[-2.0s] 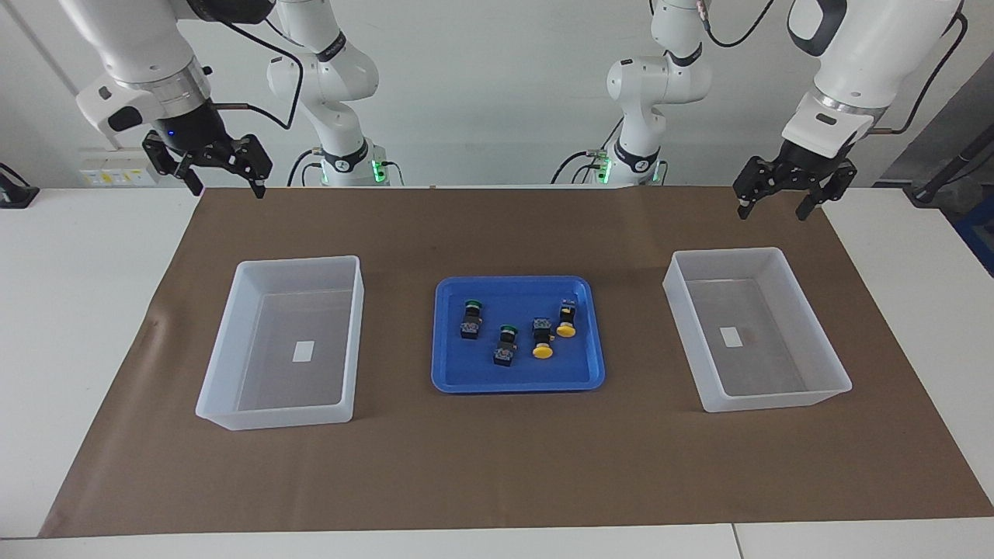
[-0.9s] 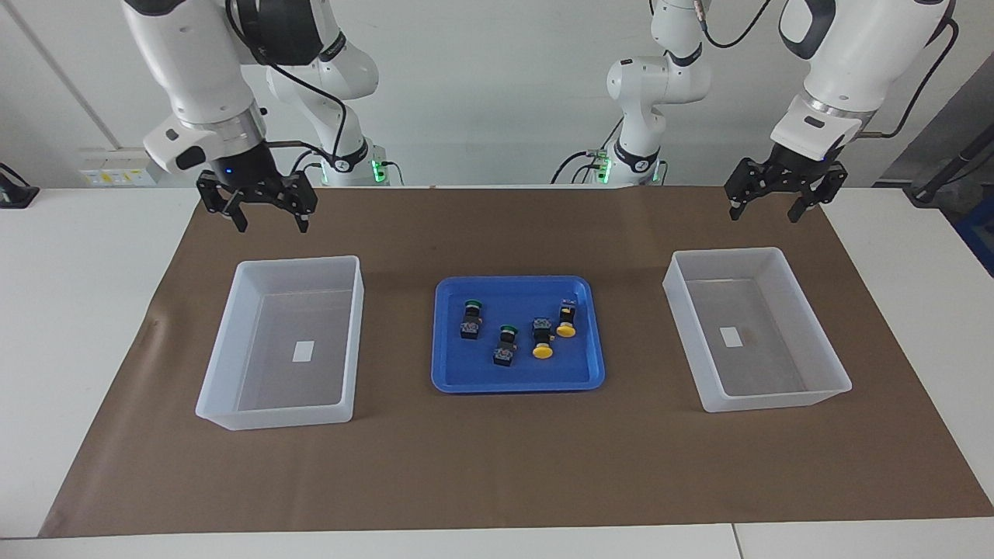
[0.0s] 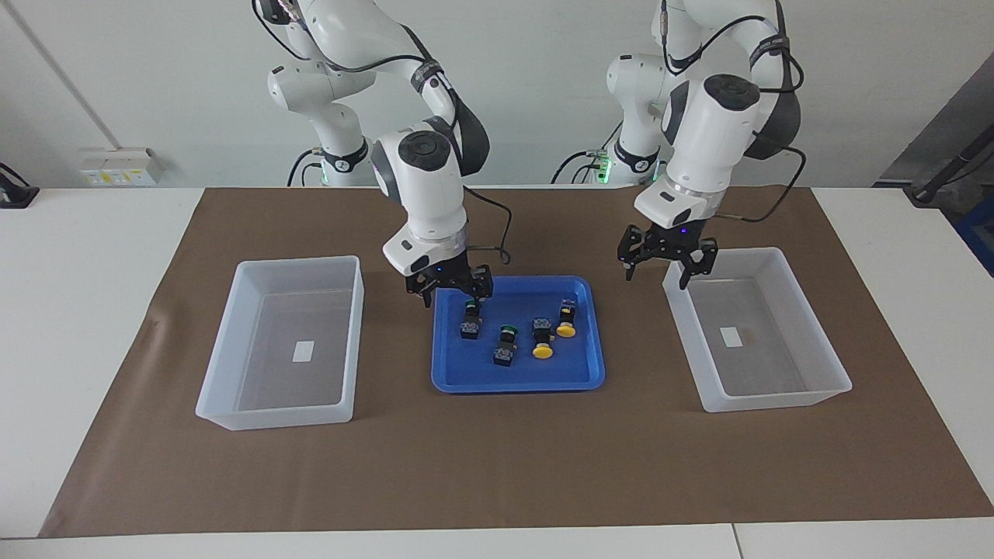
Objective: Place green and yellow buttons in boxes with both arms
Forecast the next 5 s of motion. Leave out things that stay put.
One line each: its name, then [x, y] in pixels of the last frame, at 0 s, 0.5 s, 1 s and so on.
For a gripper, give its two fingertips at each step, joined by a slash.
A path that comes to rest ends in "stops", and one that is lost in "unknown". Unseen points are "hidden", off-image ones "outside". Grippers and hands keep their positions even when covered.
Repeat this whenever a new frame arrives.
green button: [471, 318] [471, 318] [471, 318] [471, 318] [422, 322] [328, 330] [274, 344] [277, 360] [284, 366] stops
yellow button: [565, 318] [565, 318] [565, 318] [565, 318] [586, 320] [627, 324] [673, 332] [715, 339] [745, 350] [738, 379] [738, 379]
robot's left gripper: [633, 277]/[683, 285] [589, 301]/[634, 308] [556, 309]/[598, 316] [548, 304]/[587, 311] [553, 310]/[567, 312] [594, 311]/[609, 312] [676, 324]/[692, 324] [737, 337]/[753, 337] [732, 361]/[748, 360] [724, 364]/[759, 362] [715, 336]/[763, 336]
robot's right gripper: [429, 305]/[475, 307] [441, 310]/[484, 311] [452, 317]/[491, 318] [464, 323]/[483, 324] [423, 309]/[444, 311] [311, 322]/[334, 321] [261, 354]/[283, 353] [265, 368]/[299, 365] [262, 337]/[314, 333] [378, 321]/[426, 324] [454, 341]/[499, 343]

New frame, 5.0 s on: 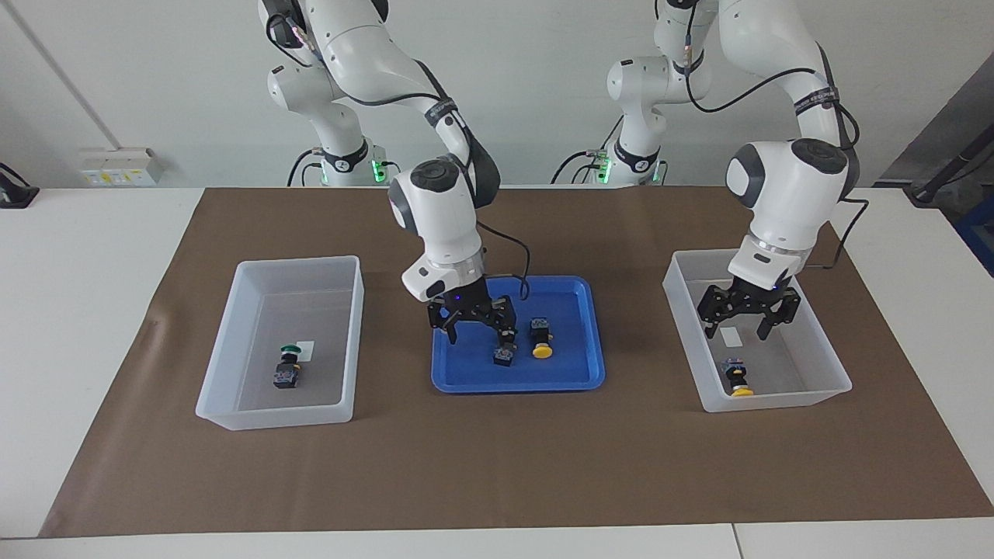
green button: [505, 345] [505, 345] [503, 345] [467, 340] [325, 323] [304, 317] [315, 325] stops
yellow button: [542, 339] [542, 339] [542, 339] [542, 339] [542, 339] [540, 341] [587, 349] [686, 348] [755, 349] [775, 355] [769, 370]
robot's left gripper: [715, 336]/[763, 336] [650, 332]/[698, 337] [611, 340]/[658, 345] [565, 343]/[609, 350] [520, 329]/[561, 337] [528, 336]/[549, 340] [574, 343]/[596, 345] [673, 341]/[697, 341] [741, 344]/[764, 341] [761, 348]/[783, 348] [755, 365]/[776, 364]
robot's right gripper: [454, 341]/[499, 343] [480, 350]/[521, 351] [490, 354]/[508, 355] [396, 350]/[418, 350] [293, 330]/[316, 326] [291, 326]/[312, 319] [295, 329]/[323, 321] [265, 325]/[316, 319] [230, 272]/[286, 273] [197, 202]/[255, 204] [201, 190]/[260, 190]

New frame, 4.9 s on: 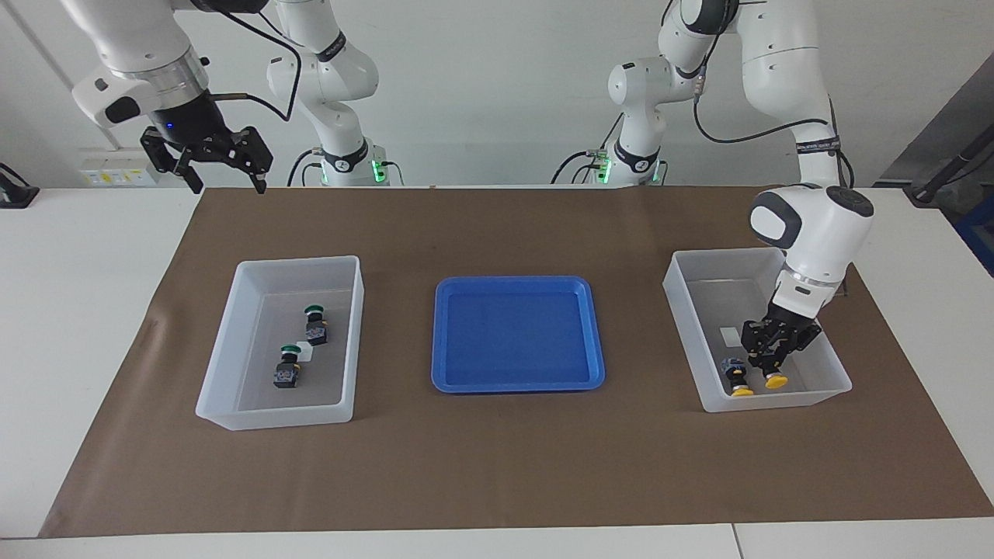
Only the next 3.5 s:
robot's left gripper: [756, 364]/[777, 363] [749, 362]/[786, 361] [749, 344]/[793, 346] [731, 296]/[781, 304] [744, 264]/[800, 272] [728, 240]/[784, 246] [726, 223]/[781, 228] [735, 208]/[790, 212]

